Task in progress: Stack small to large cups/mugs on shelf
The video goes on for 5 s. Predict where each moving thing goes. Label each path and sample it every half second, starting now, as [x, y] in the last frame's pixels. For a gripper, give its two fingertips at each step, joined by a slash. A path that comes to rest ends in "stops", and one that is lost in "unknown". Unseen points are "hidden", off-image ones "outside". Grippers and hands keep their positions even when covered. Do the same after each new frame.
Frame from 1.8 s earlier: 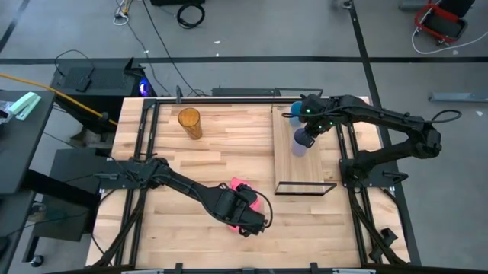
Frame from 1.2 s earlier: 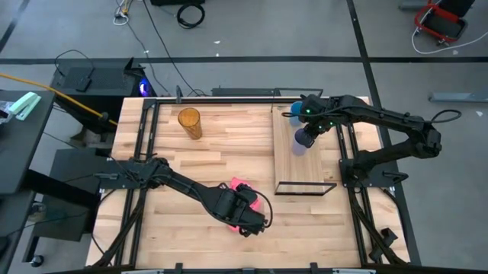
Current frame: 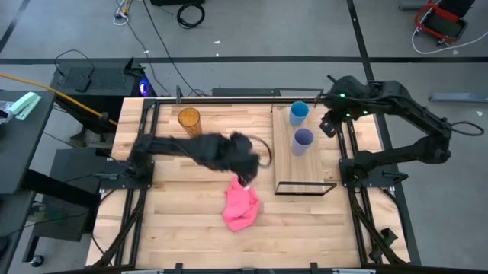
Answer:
amber textured cup: [190, 123] [190, 123] [190, 123] [190, 123] [190, 123] [190, 123] [191, 123] [200, 120] [214, 119] [241, 126] [248, 148]
robot's left gripper: [240, 158]/[240, 159] [220, 114]/[220, 114] [194, 110]/[196, 111] [195, 115]/[199, 118] [197, 116]/[202, 119] [198, 118]/[204, 121] [200, 120]/[205, 122] [201, 119]/[201, 119] [219, 114]/[220, 114] [238, 122]/[238, 122] [249, 150]/[249, 150]
robot's right gripper: [321, 120]/[324, 117] [337, 119]/[340, 116] [337, 120]/[341, 117] [336, 120]/[340, 118] [337, 121]/[341, 118] [338, 122]/[341, 119] [339, 122]/[342, 119] [339, 122]/[342, 119] [339, 122]/[342, 119] [339, 122]/[342, 119] [333, 123]/[336, 119]

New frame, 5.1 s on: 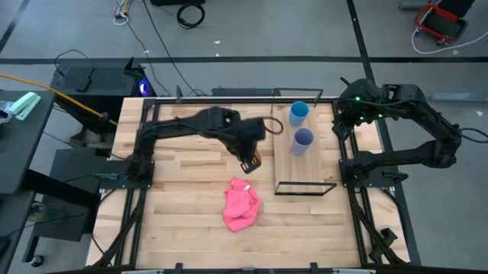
amber textured cup: [249, 154] hidden hidden hidden hidden hidden hidden hidden [258, 165] stops
robot's left gripper: [249, 154]/[249, 154] [254, 156]/[254, 156] [258, 162]/[258, 162] [259, 167]/[259, 167] [258, 168]/[258, 169] [261, 171]/[262, 174] [265, 171]/[267, 176] [256, 156]/[258, 161] [238, 141]/[240, 145] [226, 109]/[229, 112] [216, 87]/[219, 89]
robot's right gripper: [332, 123]/[335, 119] [328, 122]/[331, 118] [328, 122]/[330, 118] [328, 122]/[330, 118] [328, 122]/[330, 118] [328, 122]/[331, 118] [328, 122]/[331, 118] [319, 126]/[321, 122] [293, 133]/[294, 129] [276, 147]/[277, 143] [265, 154]/[265, 150]

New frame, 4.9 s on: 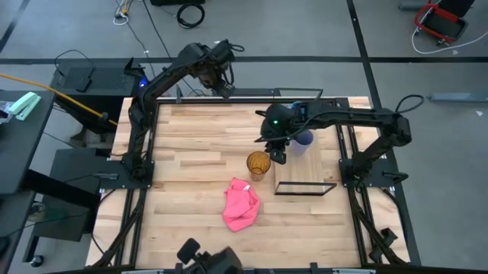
amber textured cup: [258, 165] [258, 165] [258, 165] [258, 165] [260, 165] [262, 166] [264, 156] [284, 148] [299, 153] [305, 164] [307, 167]
robot's right gripper: [266, 153]/[266, 148] [263, 155]/[264, 150] [262, 158]/[263, 152] [261, 159]/[262, 153] [264, 160]/[265, 156] [264, 159]/[265, 157] [264, 153]/[264, 153] [286, 131]/[286, 131] [314, 145]/[314, 145] [310, 158]/[310, 157] [307, 160]/[308, 159]

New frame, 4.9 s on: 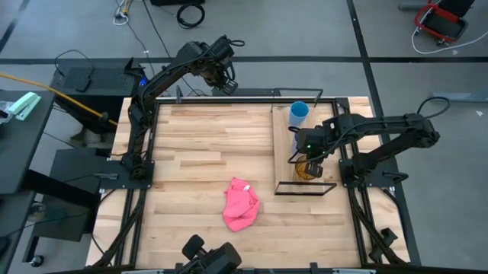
robot's left gripper: [222, 86]/[223, 87] [223, 87]/[223, 88] [222, 87]/[223, 88] [222, 87]/[223, 88] [223, 87]/[224, 88] [230, 94]/[232, 95] [236, 106]/[236, 107] [218, 117]/[219, 118] [241, 142]/[241, 144] [205, 131]/[204, 133] [165, 128]/[164, 129]
robot's right gripper: [308, 160]/[308, 159] [306, 160]/[306, 160] [306, 162]/[307, 158] [307, 161]/[309, 157] [316, 156]/[318, 152] [333, 154]/[334, 150] [353, 143]/[351, 139] [397, 128]/[391, 124] [416, 124]/[409, 120] [402, 129]/[395, 125] [413, 120]/[406, 116]

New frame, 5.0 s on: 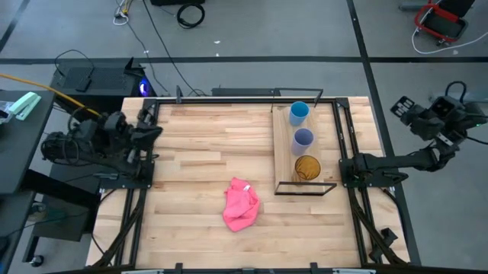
robot's left gripper: [165, 128]/[164, 129] [149, 130]/[148, 131] [155, 136]/[154, 137] [159, 138]/[158, 139] [166, 143]/[165, 144] [187, 158]/[187, 159] [190, 161]/[190, 163] stops
robot's right gripper: [413, 120]/[406, 116] [397, 123]/[390, 119] [372, 134]/[366, 130] [358, 143]/[352, 140] [352, 146]/[346, 143] [328, 156]/[323, 153] [314, 166]/[311, 162] [314, 165]/[311, 160] [309, 144]/[309, 139] [324, 116]/[328, 114] [333, 106]/[338, 104]

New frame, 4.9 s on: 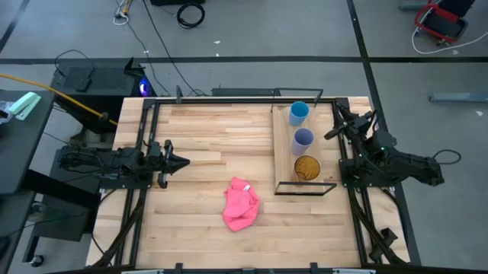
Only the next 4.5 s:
robot's right gripper: [332, 107]/[337, 105] [330, 108]/[334, 106] [327, 111]/[332, 110] stops

